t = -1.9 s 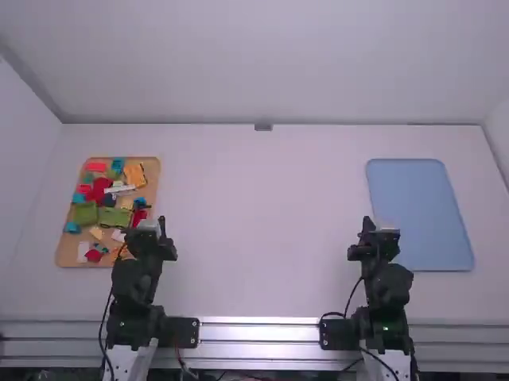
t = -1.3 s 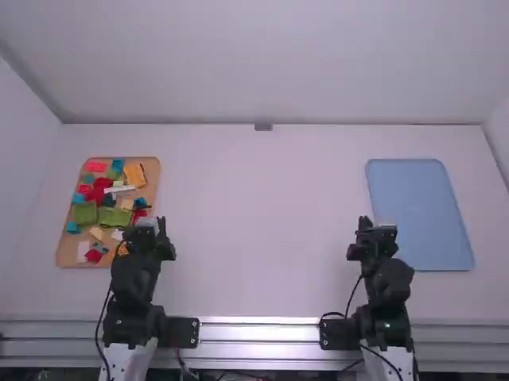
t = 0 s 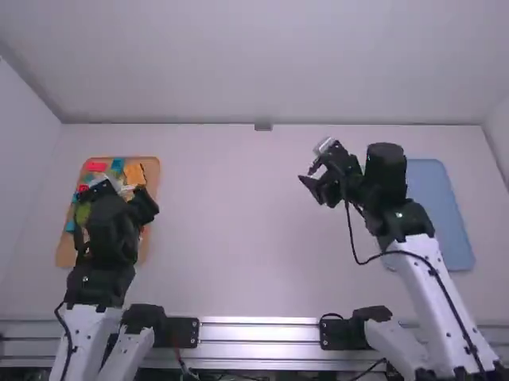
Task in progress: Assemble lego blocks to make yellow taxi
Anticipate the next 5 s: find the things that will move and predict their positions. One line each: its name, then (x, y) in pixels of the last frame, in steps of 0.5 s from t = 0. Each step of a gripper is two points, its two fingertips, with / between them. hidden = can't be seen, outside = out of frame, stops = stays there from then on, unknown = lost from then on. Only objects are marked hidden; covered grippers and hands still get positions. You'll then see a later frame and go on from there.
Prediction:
robot's left gripper: (114, 202)/(143, 186) (86, 214)/(118, 185) (70, 215)/(100, 184) (54, 219)/(84, 189) (64, 227)/(96, 203) (74, 228)/(96, 211) (91, 239)/(105, 225) (92, 239)/(105, 226) (95, 240)/(106, 228) (79, 221)/(96, 206) (87, 174)/(120, 159)
robot's right gripper: (300, 177)/(319, 158) (267, 181)/(274, 148) (252, 180)/(253, 142) (246, 180)/(247, 141) (246, 178)/(247, 138) stops

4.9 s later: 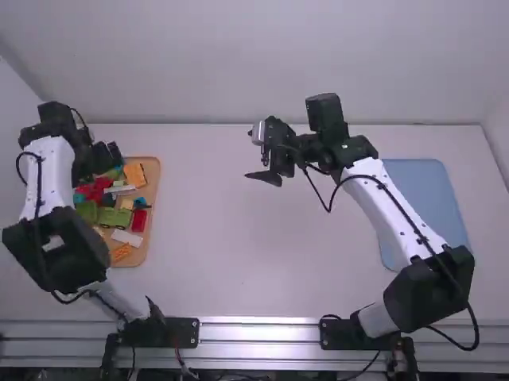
yellow lego car base with wheels: (135, 175) (135, 175) (135, 175) (135, 175) (135, 175) (136, 175) (136, 176) (136, 176) (136, 176) (132, 172) (167, 164)
robot's left gripper: (89, 180)/(121, 165) (90, 157)/(124, 145) (115, 165)/(145, 157) (123, 173)/(150, 164) (123, 176)/(150, 166) (125, 177)/(150, 168) (128, 181)/(151, 172) (127, 182)/(149, 174) (131, 184)/(147, 178) (129, 184)/(145, 177) (146, 162)/(166, 160)

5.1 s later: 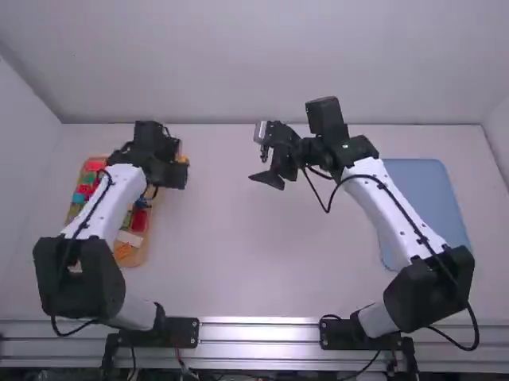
yellow lego car base with wheels: (176, 163) (228, 195) (260, 218) (263, 226) stops
robot's left gripper: (163, 173)/(182, 175) (220, 195)/(231, 209) (252, 218)/(256, 235) (259, 226)/(257, 243) (256, 211)/(260, 237) (216, 177)/(238, 198) (144, 183)/(177, 178) (97, 203)/(132, 184) (58, 227)/(87, 198) (61, 234)/(87, 205) (88, 237)/(99, 226)
robot's right gripper: (250, 177)/(257, 141) (270, 184)/(274, 150) (280, 204)/(278, 165) (289, 197)/(288, 158) (281, 197)/(279, 156) (267, 187)/(268, 147) (260, 171)/(265, 131) (267, 165)/(276, 129) stops

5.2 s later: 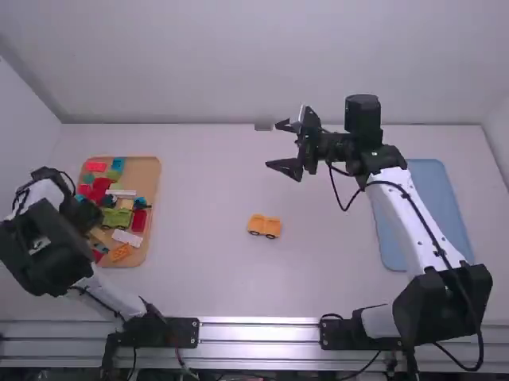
small pale yellow lego block: (96, 233) hidden hidden hidden hidden (184, 174) (218, 173) (244, 168) (251, 168) (254, 171) (259, 176)
robot's left gripper: (89, 237)/(100, 227) (95, 241)/(105, 231) (99, 241)/(105, 234) (99, 240)/(104, 235) (100, 193)/(107, 189) (175, 180)/(181, 182) (222, 169)/(228, 172) (245, 168)/(250, 172) (245, 168)/(250, 172) (235, 160)/(260, 181) (237, 164)/(254, 186)
robot's right gripper: (267, 163)/(275, 127) (267, 163)/(276, 127) (267, 163)/(276, 127) (265, 163)/(274, 126) (243, 142)/(259, 113) (238, 155)/(245, 136) (224, 163)/(232, 149) (236, 167)/(246, 162) (241, 168)/(246, 166) (241, 166)/(245, 164) (255, 171)/(258, 167)

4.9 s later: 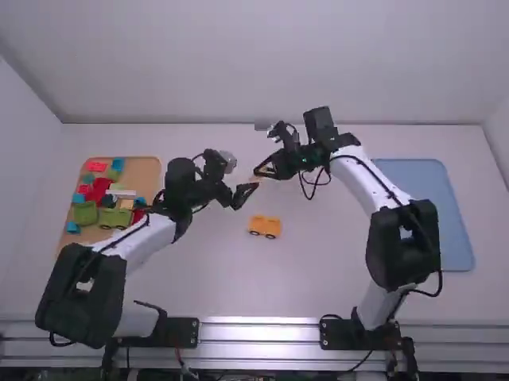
small pale yellow lego block: (259, 175) (259, 182) (251, 190) (255, 188) (254, 184) (253, 169) (253, 163) (252, 159) (252, 157) (268, 150) (282, 169)
robot's left gripper: (237, 164)/(257, 184) (251, 176)/(255, 205) (256, 186)/(258, 205) (256, 187)/(258, 201) (255, 186)/(257, 195) (255, 170)/(257, 179) (254, 165)/(256, 174) (252, 159)/(255, 169) (249, 149)/(258, 179) (245, 167)/(258, 188) (238, 162)/(254, 182)
robot's right gripper: (255, 171)/(259, 168) (257, 183)/(258, 177) (250, 193)/(250, 185) (253, 190)/(253, 182) (250, 188)/(250, 178) (250, 172)/(249, 163) (252, 168)/(249, 152) (251, 165)/(249, 151) (250, 161)/(249, 152) (264, 144)/(268, 139) (289, 186)/(295, 180)

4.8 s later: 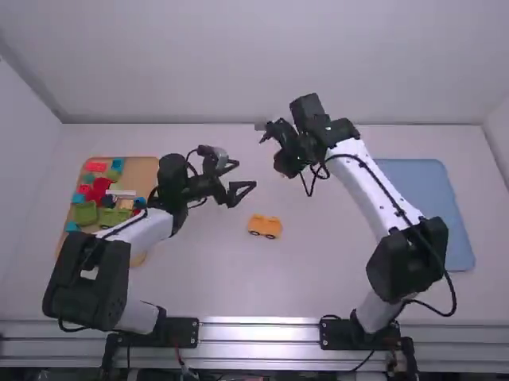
small pale yellow lego block: (282, 169) hidden hidden hidden hidden (301, 230) (301, 230) (301, 230) (301, 230) (300, 229) (300, 226)
robot's left gripper: (239, 163)/(255, 183) (229, 158)/(246, 178) (228, 160)/(243, 180) (228, 161)/(243, 181) (228, 160)/(243, 181) (226, 153)/(242, 173) (231, 161)/(243, 191) (239, 178)/(243, 212) (248, 184)/(251, 218) stops
robot's right gripper: (278, 167)/(284, 161) (296, 217)/(301, 211) (302, 231)/(305, 223) (298, 231)/(301, 220) (297, 243)/(305, 216) (284, 202)/(292, 167) (290, 199)/(303, 166) (293, 219)/(304, 188) (299, 233)/(307, 206) (297, 235)/(301, 218) (299, 230)/(301, 222)

